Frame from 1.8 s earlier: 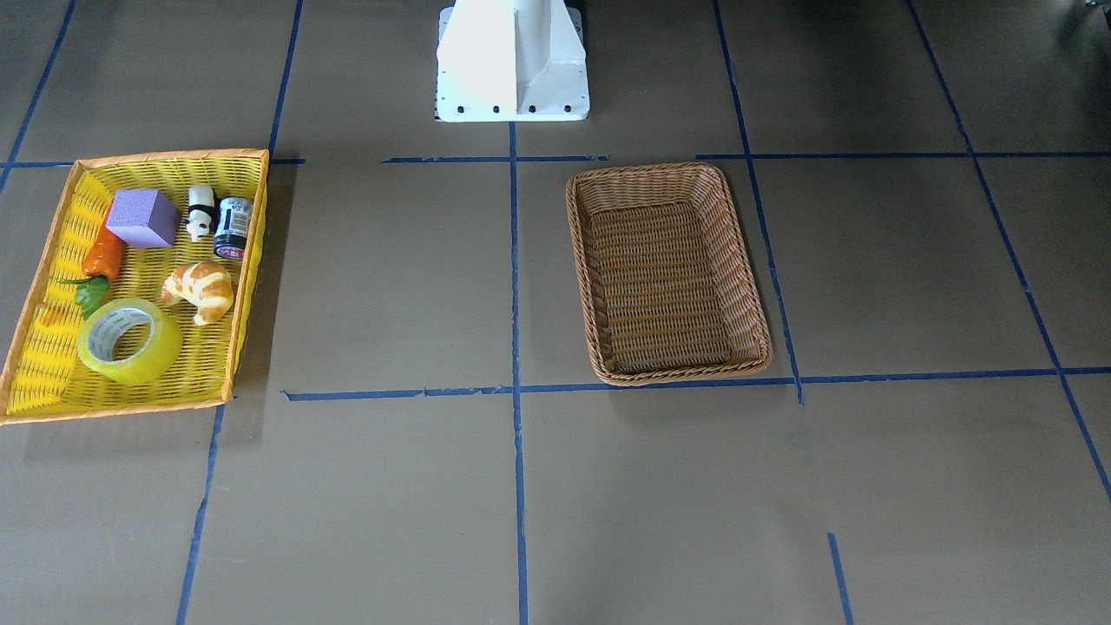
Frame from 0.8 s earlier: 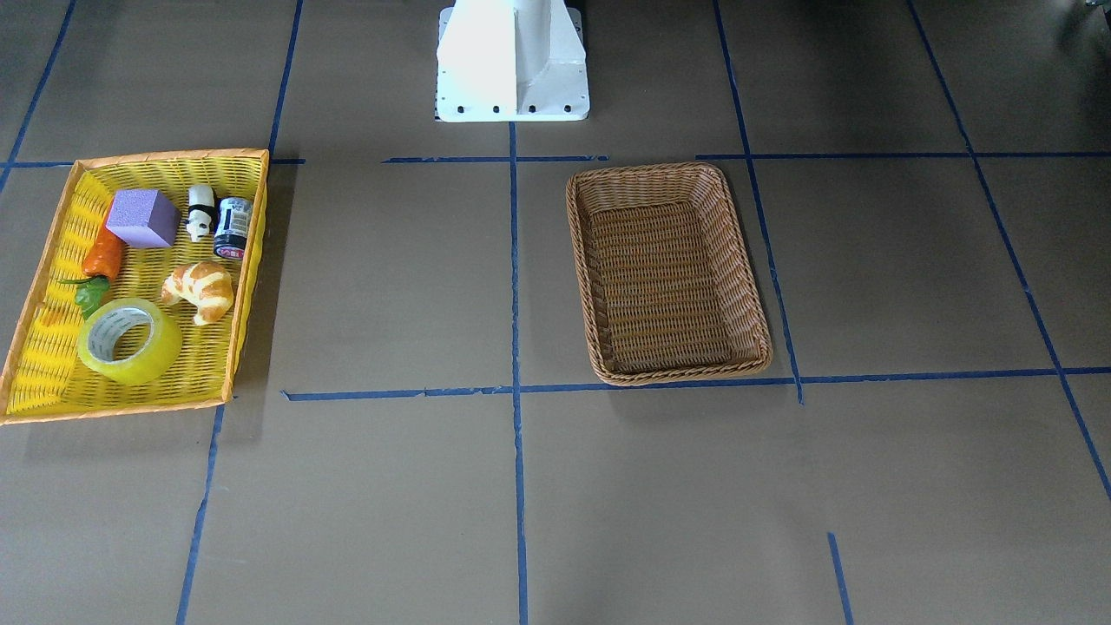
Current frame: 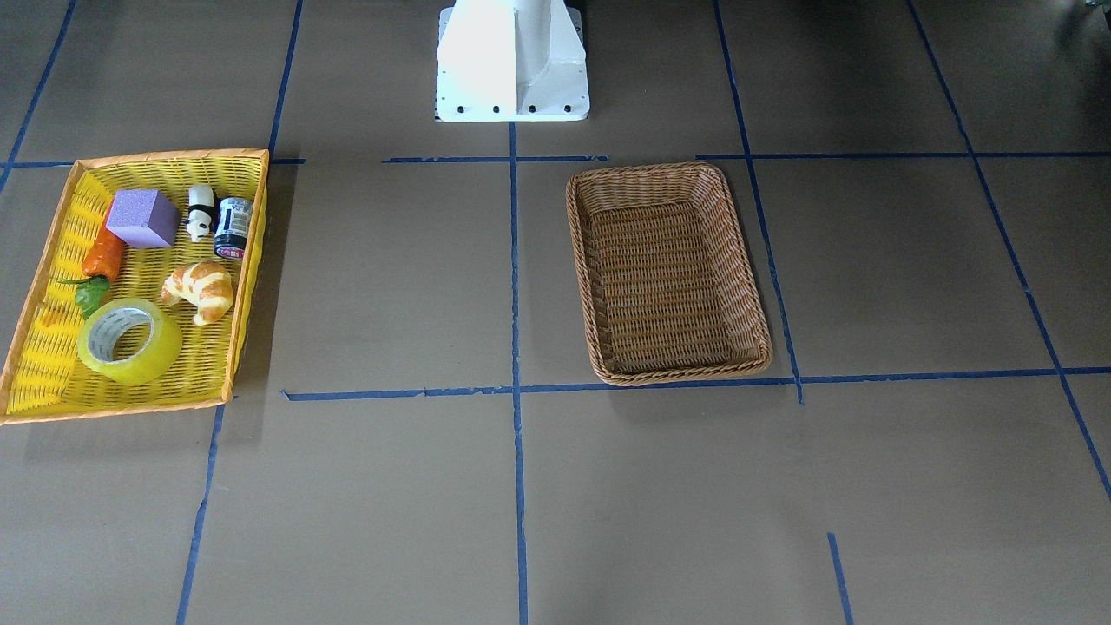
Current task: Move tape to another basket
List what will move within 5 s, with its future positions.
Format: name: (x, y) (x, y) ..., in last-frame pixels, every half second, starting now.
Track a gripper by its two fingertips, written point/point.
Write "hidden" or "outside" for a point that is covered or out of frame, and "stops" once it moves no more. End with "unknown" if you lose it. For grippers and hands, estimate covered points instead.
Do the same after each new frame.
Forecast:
yellow tape roll: (128, 340) (128, 340) (128, 340) (128, 340) (128, 340) (128, 340) (125, 341) (117, 343) (109, 345) (92, 342) (160, 321)
robot's right gripper: outside outside outside (48, 316)/outside (109, 324)/(42, 329) (119, 333)/(54, 337) (127, 343)/(64, 346) (117, 347)/(87, 348) (94, 348)/(80, 349) (62, 347)/(49, 348) (147, 331)/(135, 332)

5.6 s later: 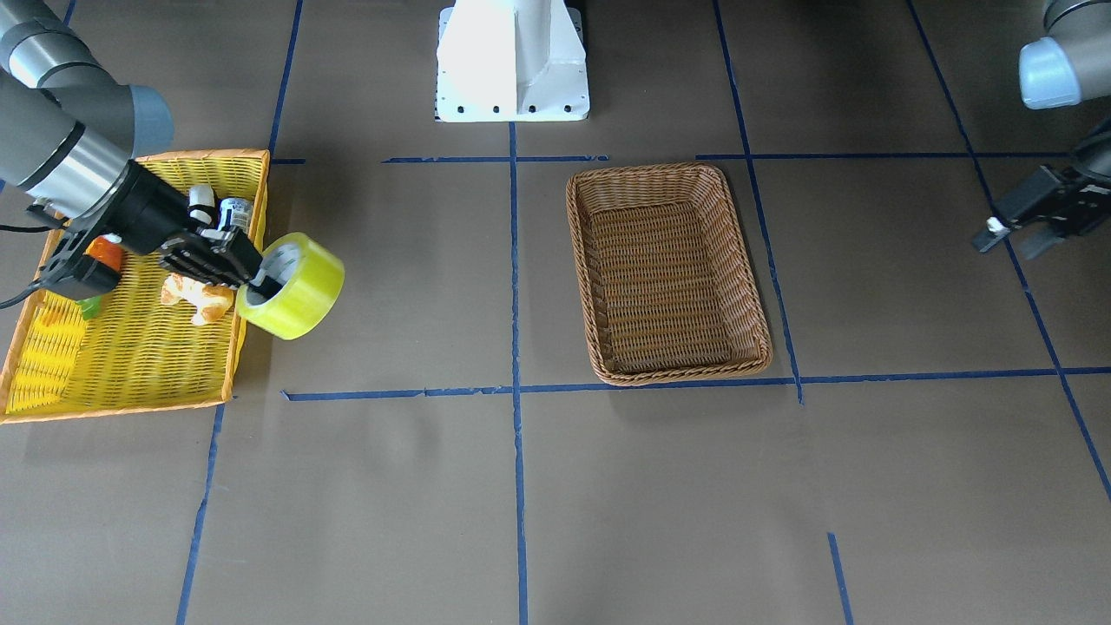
yellow tape roll: (292, 286) (352, 216) (412, 145) (460, 82) (504, 22) (519, 6) (525, 5) (532, 4) (540, 5) (548, 7) (558, 9)
robot's left gripper: (1019, 256)/(974, 250) (899, 222)/(871, 208) (806, 159)/(792, 132) (686, 66)/(677, 26) (634, 24)/outside (593, 2)/outside outside outside outside outside outside
robot's right gripper: (279, 294)/(270, 296) (371, 234)/(364, 238) (425, 149)/(421, 155) (473, 62)/(470, 71) (508, 11)/(504, 21) outside/(517, 9) outside/(521, 4) outside/(531, 3) outside/(542, 6) outside/(548, 6) outside/(547, 13)

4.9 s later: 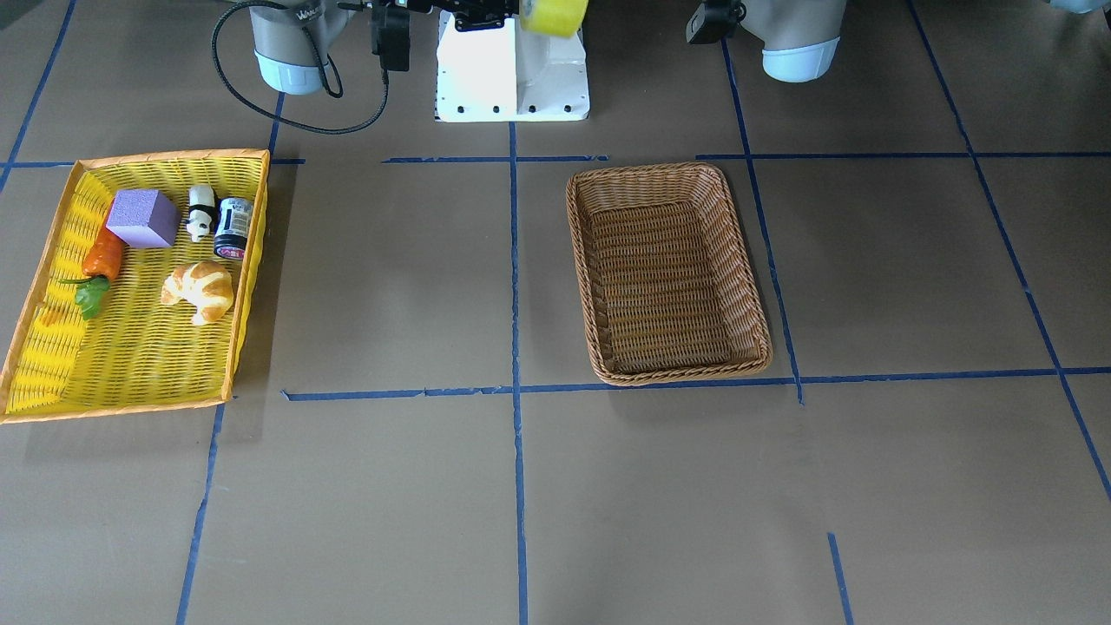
yellow tape roll: (555, 9) (576, 13) (596, 17) (615, 32) (624, 96) (637, 164) (659, 246) (656, 259) (653, 272) stops
robot's left gripper: outside outside outside (586, 3)/(586, 3) (584, 101)/(584, 101) (611, 176)/(611, 175) (623, 239)/(623, 239) (627, 258)/(627, 258) (666, 262)/(620, 258) (736, 247)/(674, 238) (932, 253)/(865, 241)
robot's right gripper: outside/(549, 9) outside/(537, 21) outside/(535, 21) (520, 27)/(499, 75) (454, 163)/(409, 195) (356, 250)/(289, 262) (246, 262)/(163, 274) (172, 259)/(83, 273) (158, 260)/(68, 274) (109, 265)/(18, 283) outside

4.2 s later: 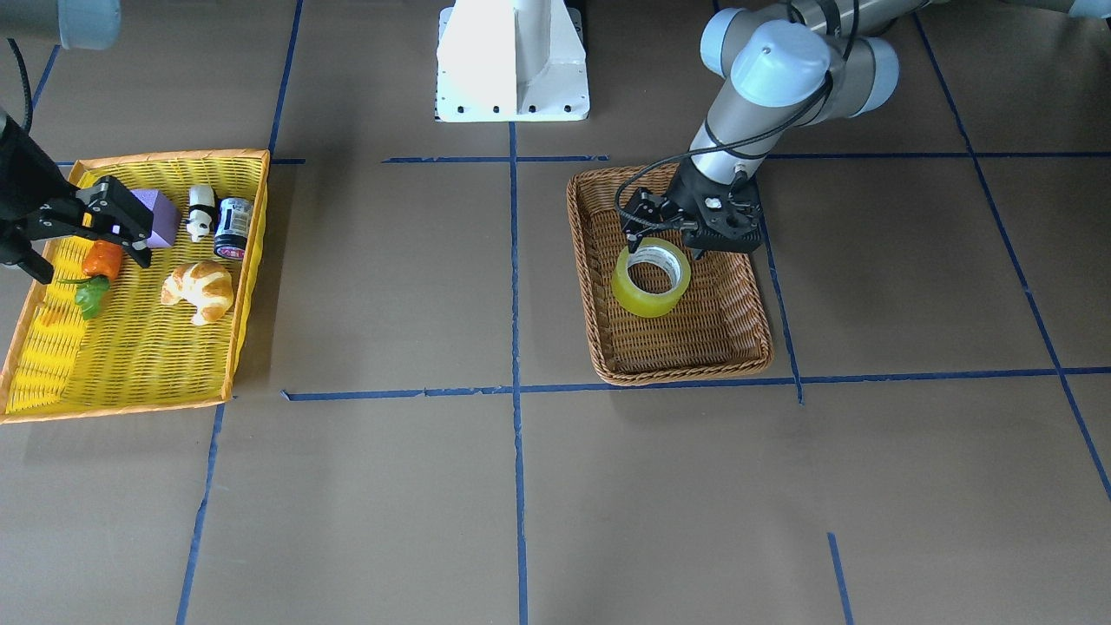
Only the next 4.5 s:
robot's left gripper: (686, 256)/(628, 250) (813, 250)/(748, 239) (1024, 244)/(956, 232) outside/(1077, 203) outside outside stops
robot's right gripper: (146, 262)/(55, 277) (56, 261)/outside outside outside outside outside outside outside stops

